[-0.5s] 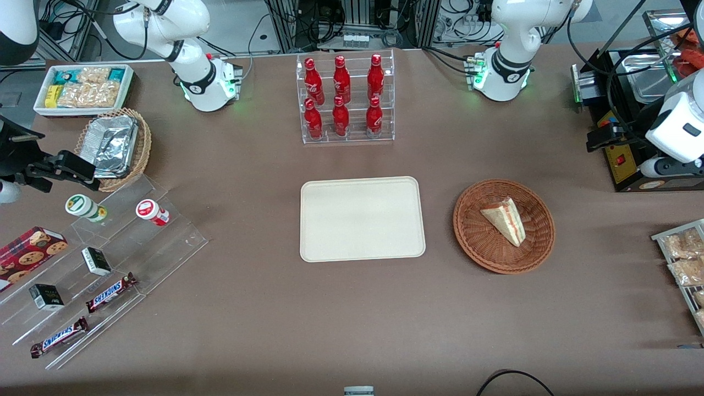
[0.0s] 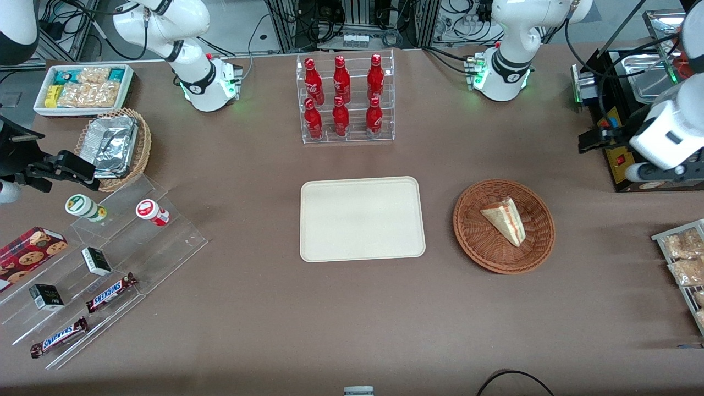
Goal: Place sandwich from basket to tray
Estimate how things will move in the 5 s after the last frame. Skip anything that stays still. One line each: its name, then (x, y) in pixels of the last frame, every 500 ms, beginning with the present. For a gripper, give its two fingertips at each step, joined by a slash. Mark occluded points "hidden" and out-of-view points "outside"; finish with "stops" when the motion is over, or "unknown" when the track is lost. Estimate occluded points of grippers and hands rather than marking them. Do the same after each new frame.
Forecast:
triangular sandwich: (505, 220) (505, 220) (505, 220) (505, 220) (505, 220) (505, 220) (505, 220) (507, 218) (497, 217) (456, 214) (413, 215)
gripper: (582, 149)/(626, 147) (546, 176)/(585, 176) (524, 195)/(558, 193) (508, 202)/(537, 189) (506, 217)/(525, 196) (502, 221)/(519, 199) (499, 220)/(516, 198) (501, 211)/(507, 203) (502, 205)/(506, 202) (459, 194)/(464, 193) (408, 193)/(412, 193)

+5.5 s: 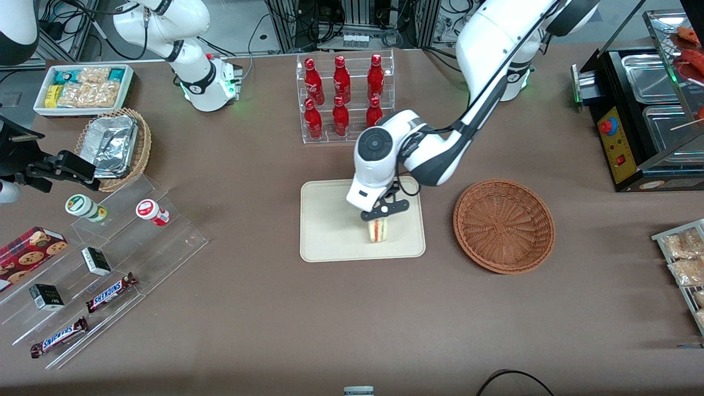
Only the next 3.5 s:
triangular sandwich: (376, 220) (371, 219) (366, 219) stops
gripper: (373, 203)/(377, 202) (361, 204)/(365, 202) (357, 204)/(362, 202) (347, 208)/(369, 200) (359, 192)/(392, 184) (412, 194)/(448, 185) (470, 188)/(510, 183) (502, 174)/(543, 171)

